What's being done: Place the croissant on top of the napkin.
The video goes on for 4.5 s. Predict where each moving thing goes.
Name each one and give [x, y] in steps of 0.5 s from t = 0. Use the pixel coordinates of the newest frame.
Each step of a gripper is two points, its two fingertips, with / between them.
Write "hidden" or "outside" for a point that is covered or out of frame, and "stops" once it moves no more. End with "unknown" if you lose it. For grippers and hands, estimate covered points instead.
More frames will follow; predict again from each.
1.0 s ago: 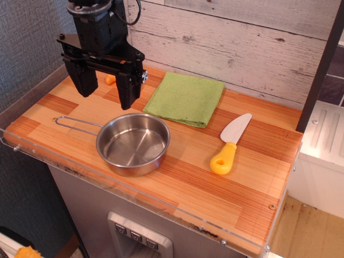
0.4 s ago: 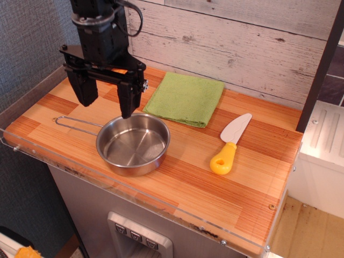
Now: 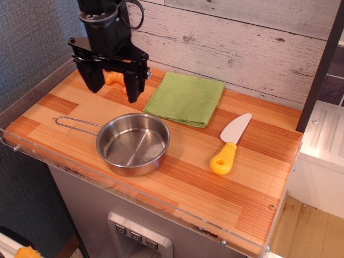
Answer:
orange toy croissant: [125, 80] [125, 80] [125, 79] [120, 79] [118, 79] [123, 60] [163, 68] [169, 77] [173, 95] [173, 95]
black robot gripper: [96, 91]/[133, 102] [111, 81]/[144, 90] [110, 82]/[141, 90] [104, 85]/[132, 91] [107, 85]/[130, 90] [112, 66]/[137, 71] [152, 74]/[177, 81] [156, 79]/[182, 86] [154, 78]/[187, 87] [141, 78]/[174, 86]

